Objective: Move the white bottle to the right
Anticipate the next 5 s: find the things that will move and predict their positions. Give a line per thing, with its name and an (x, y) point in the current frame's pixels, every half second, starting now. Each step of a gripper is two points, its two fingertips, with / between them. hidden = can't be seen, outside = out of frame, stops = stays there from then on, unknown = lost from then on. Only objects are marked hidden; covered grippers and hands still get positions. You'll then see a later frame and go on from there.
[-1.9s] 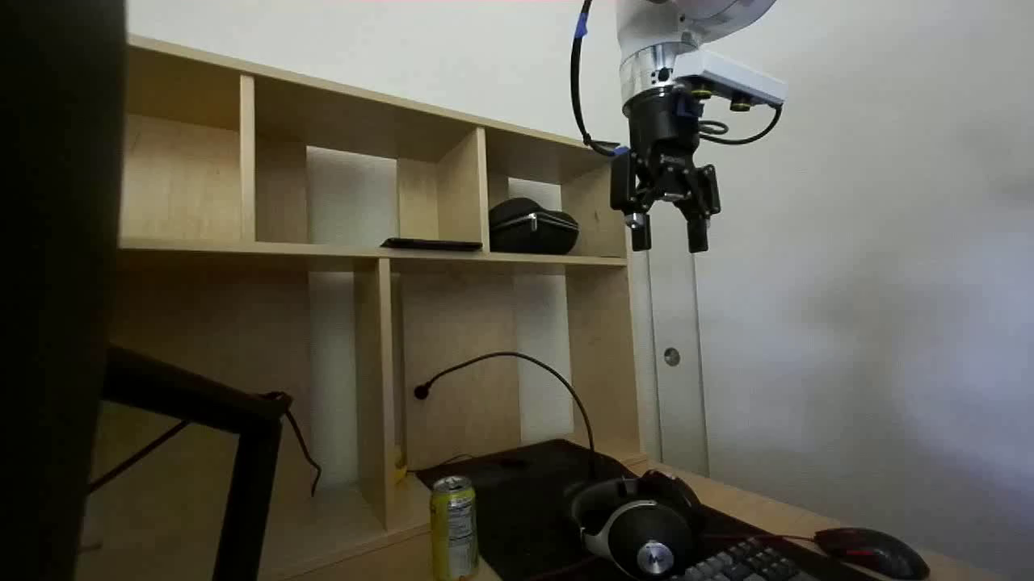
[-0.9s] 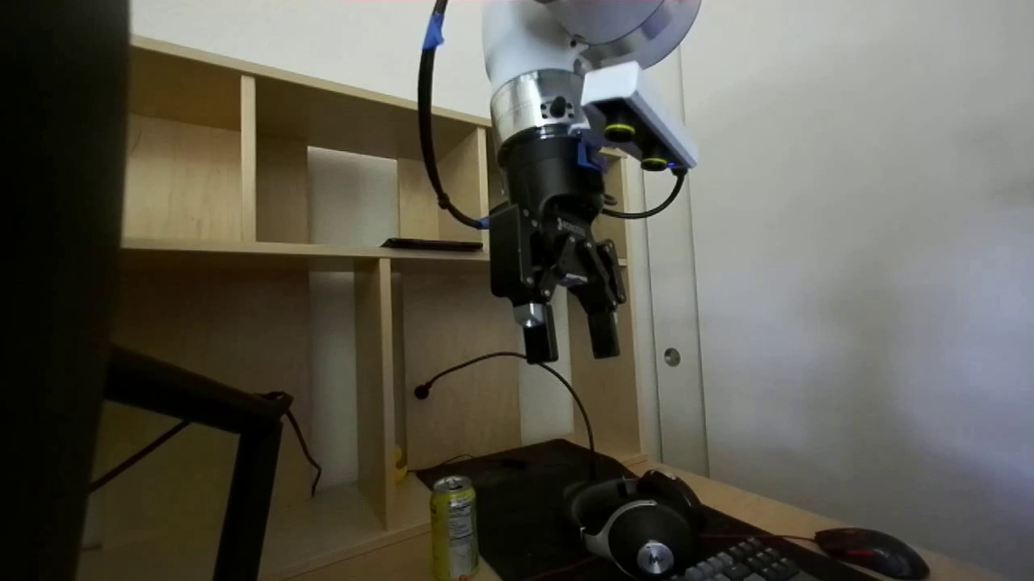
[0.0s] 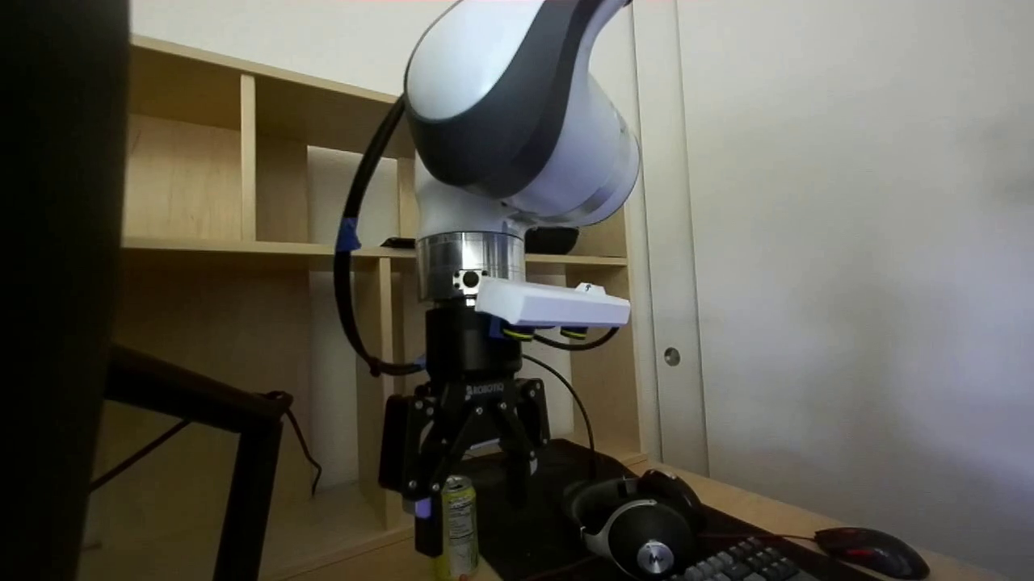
gripper: (514, 507)/(433, 548) outside outside outside (476, 565)/outside (538, 429)/(460, 427) (515, 542)/(421, 546) (519, 558)/(424, 566) outside outside outside

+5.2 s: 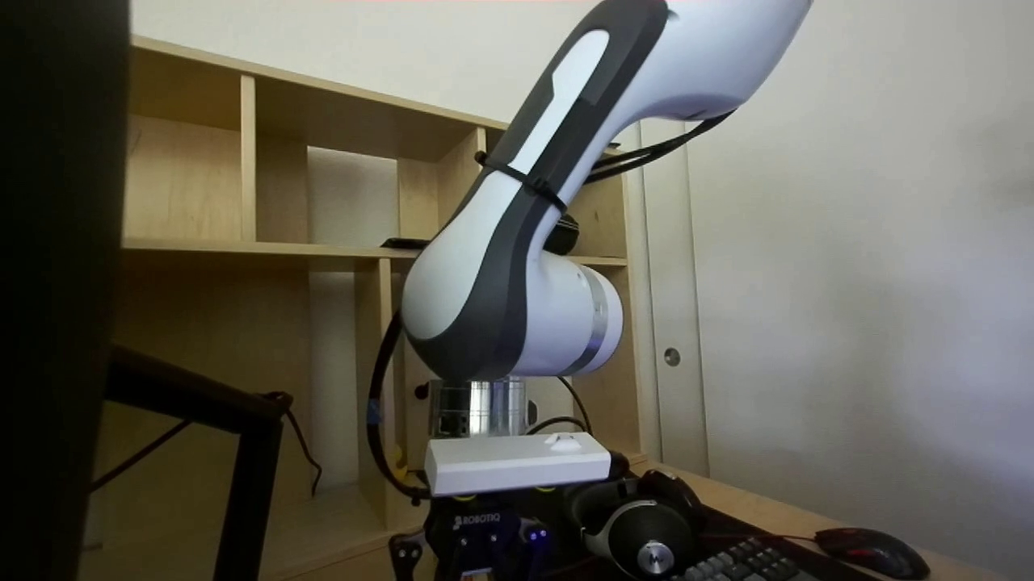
white bottle with red cap: hidden (488, 574) (540, 491) (561, 426) (594, 366) (613, 366) (633, 365) (641, 368) (636, 376) (627, 378) (632, 395)
gripper: outside outside (561, 469)/(519, 467) (582, 390)/(548, 384) (597, 363)/(566, 355) (639, 346)/(615, 337) (642, 353)/(620, 344) (653, 365)/(634, 357) (655, 376)/(638, 367) (629, 374)/(619, 363) (634, 388)/(625, 378)

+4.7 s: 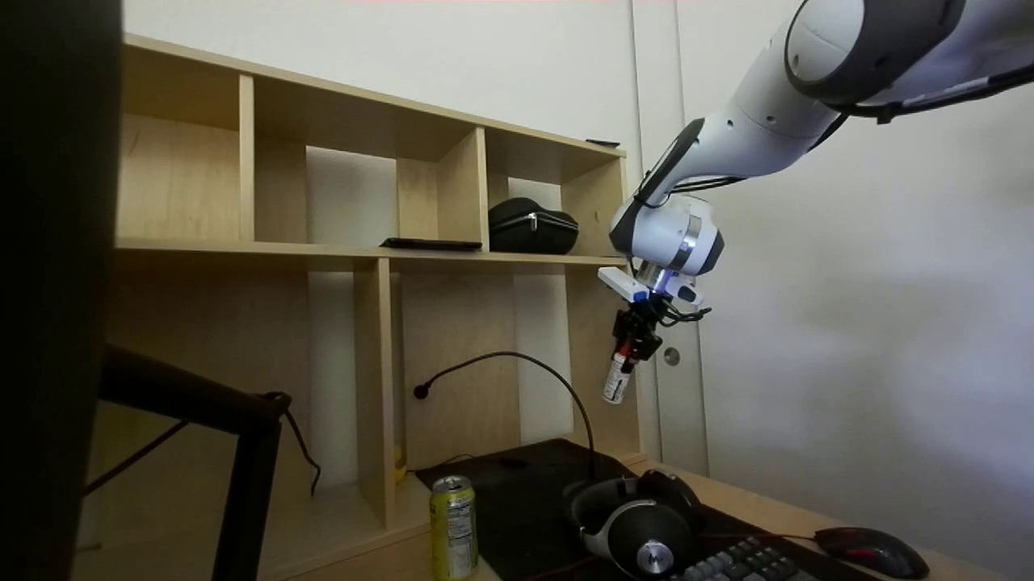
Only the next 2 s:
white bottle with red cap: (619, 373) (643, 414) (664, 454) (670, 456) (676, 458)
gripper: (627, 372)/(617, 362) (648, 410)/(639, 400) (667, 443)/(659, 433) (671, 450)/(664, 439) (679, 450)/(673, 439)

